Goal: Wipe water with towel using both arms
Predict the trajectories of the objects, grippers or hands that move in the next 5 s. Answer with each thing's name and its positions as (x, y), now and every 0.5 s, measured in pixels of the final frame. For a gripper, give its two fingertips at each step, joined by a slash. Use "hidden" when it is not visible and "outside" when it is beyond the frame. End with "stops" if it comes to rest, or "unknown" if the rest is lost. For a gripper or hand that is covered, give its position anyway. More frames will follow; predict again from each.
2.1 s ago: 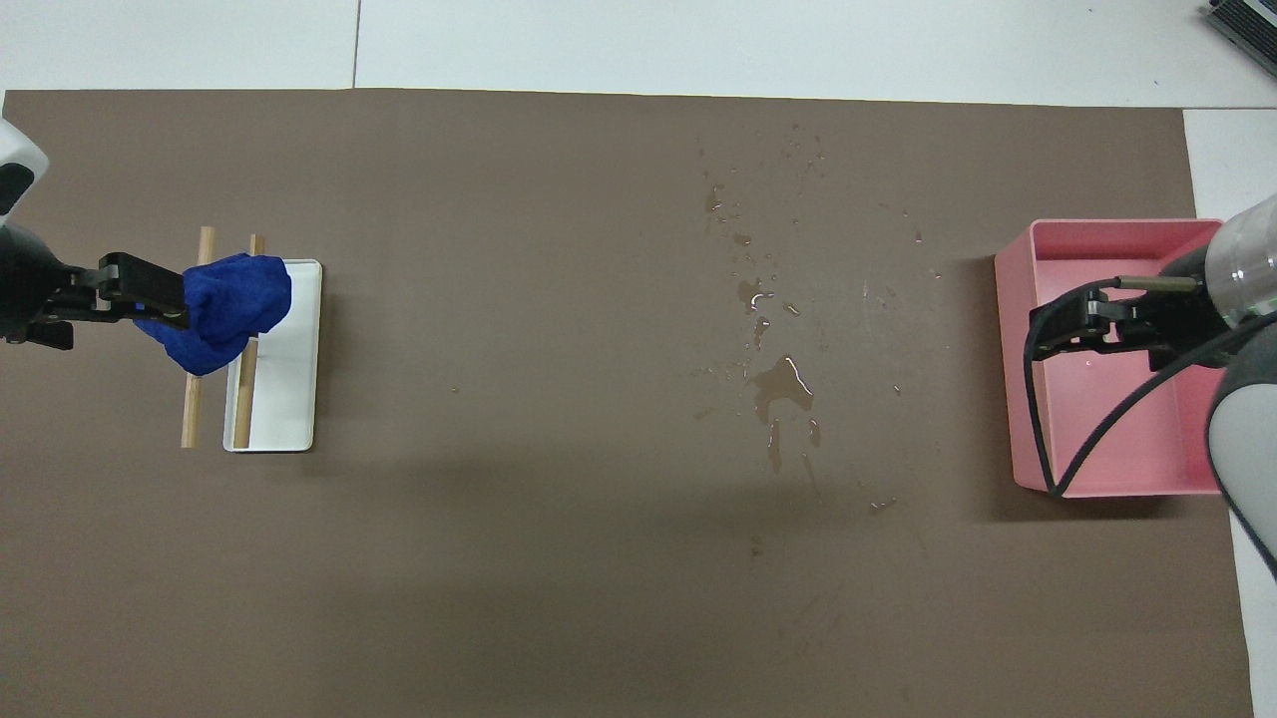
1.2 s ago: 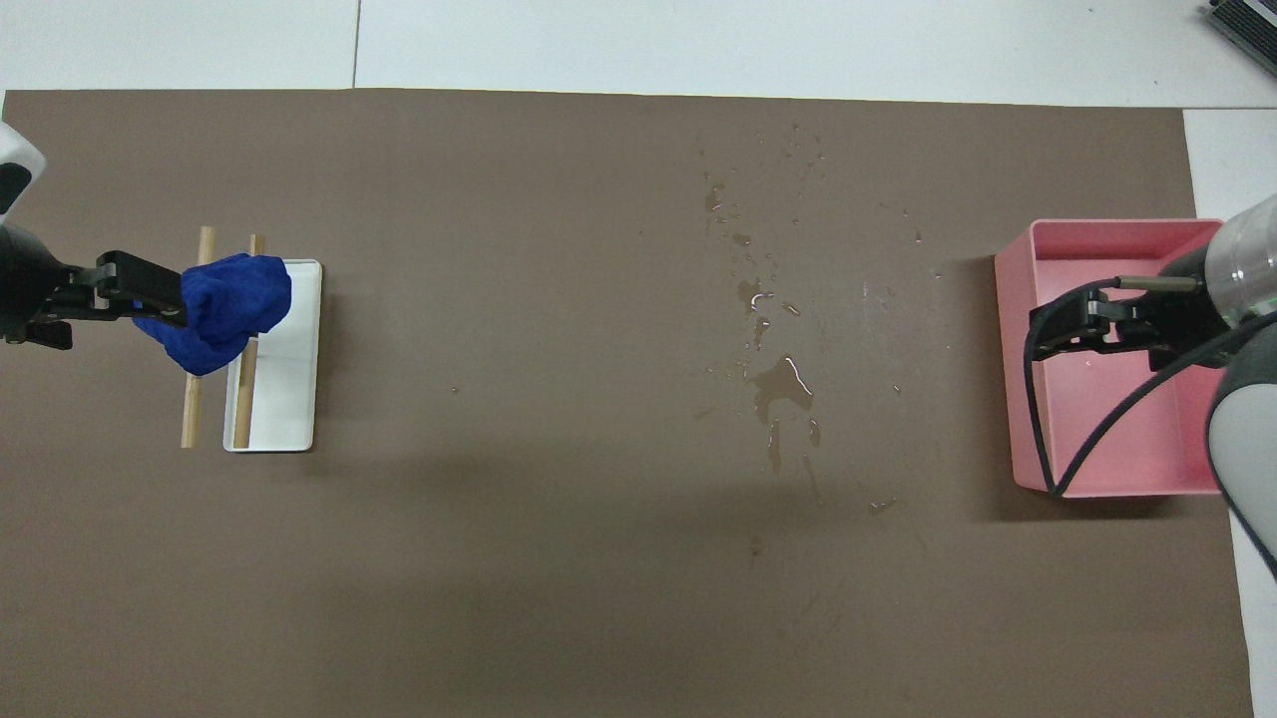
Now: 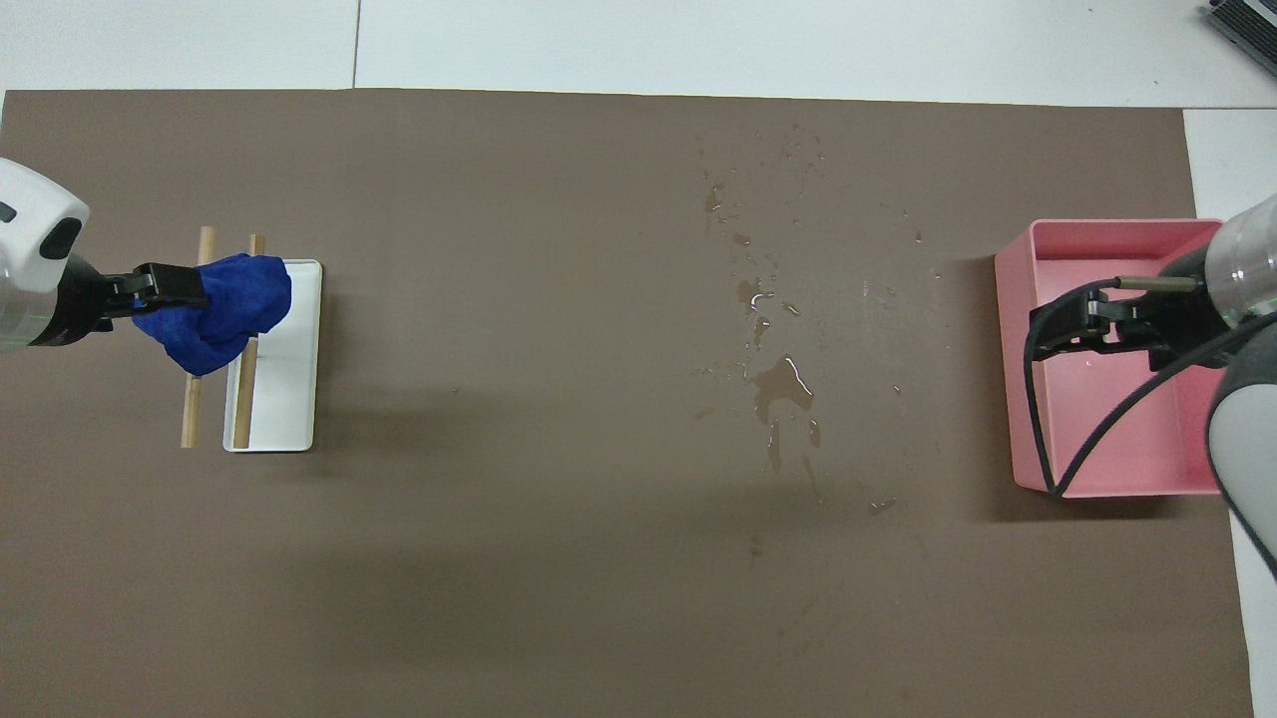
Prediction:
blue towel: (216, 311) (216, 311) (222, 311) (233, 313) (302, 321) (420, 337) (535, 363) (603, 379) (634, 385) (651, 380) (675, 377)
robot's left gripper: (194, 293)/(103, 316) (228, 304)/(141, 321) (250, 314)/(167, 328) (211, 321)/(194, 324) (222, 309)/(213, 312) (381, 315)/(373, 321) (507, 336)/(501, 344) (574, 347)/(568, 357) (609, 364)/(603, 374) (624, 361)/(619, 372) (657, 358)/(652, 370)
robot's right gripper: (1149, 358)/(1038, 349) (1149, 358)/(1038, 349) (1149, 358)/(1038, 349) (1149, 358)/(1038, 349) (1149, 358)/(1037, 349) (1129, 341)/(1022, 326) (1005, 319)/(923, 261) (841, 309)/(801, 211) (736, 340)/(715, 240) (708, 381)/(687, 285) (674, 381)/(656, 283)

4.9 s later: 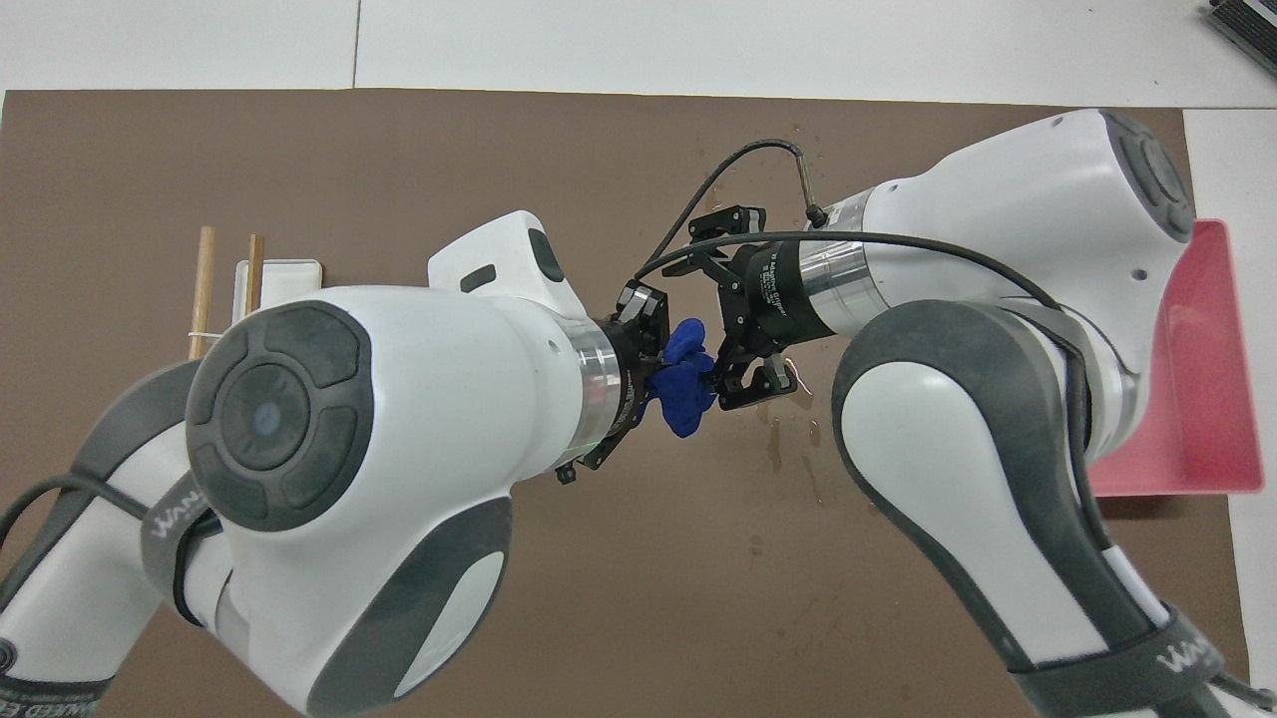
blue towel: (678, 377) (663, 375) (663, 375) (682, 343) (713, 267) (742, 201) (747, 168) (733, 183) (730, 226) (746, 280) (769, 355)
robot's left gripper: (657, 359)/(653, 371) (658, 344)/(654, 356) (658, 338)/(654, 350) (658, 334)/(653, 352) (598, 315)/(548, 404) (357, 303)/(277, 381) (134, 335)/(24, 371) (40, 338)/outside (69, 299)/outside (60, 353)/outside (56, 325)/outside
robot's right gripper: (686, 376)/(669, 278) (653, 413)/(632, 316) (641, 390)/(632, 347) (643, 373)/(639, 350) (696, 286)/(693, 263) (764, 196)/(761, 176) (751, 163)/(747, 146) (735, 189)/(729, 174) (732, 254)/(725, 240) (758, 307)/(750, 294) (782, 390)/(773, 376)

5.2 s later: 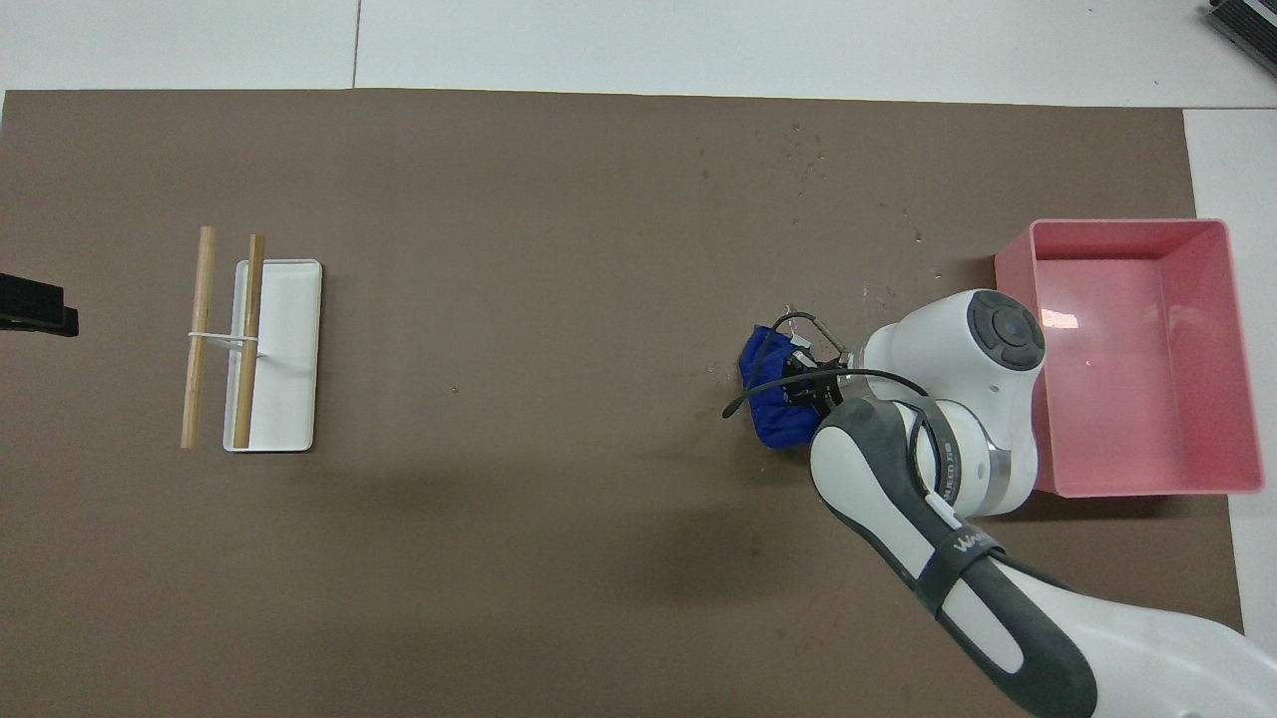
blue towel: (778, 387) (799, 430) (823, 458) (987, 392) (1126, 363) (1139, 394) (1112, 419) (1105, 429) stops
robot's left gripper: (60, 320)/outside (79, 325)/outside (92, 325)/outside (125, 324)/(12, 332) stops
robot's right gripper: (792, 420)/(782, 407) (807, 476)/(796, 463) (839, 480)/(827, 467) (994, 401)/(980, 386) (1153, 352)/(1134, 343) (1145, 414)/(1128, 407) (1161, 404)/(1101, 385) (1183, 343)/(1088, 326) (1214, 321)/(1107, 301) (1239, 343)/(1127, 326) (1231, 354)/(1120, 338)

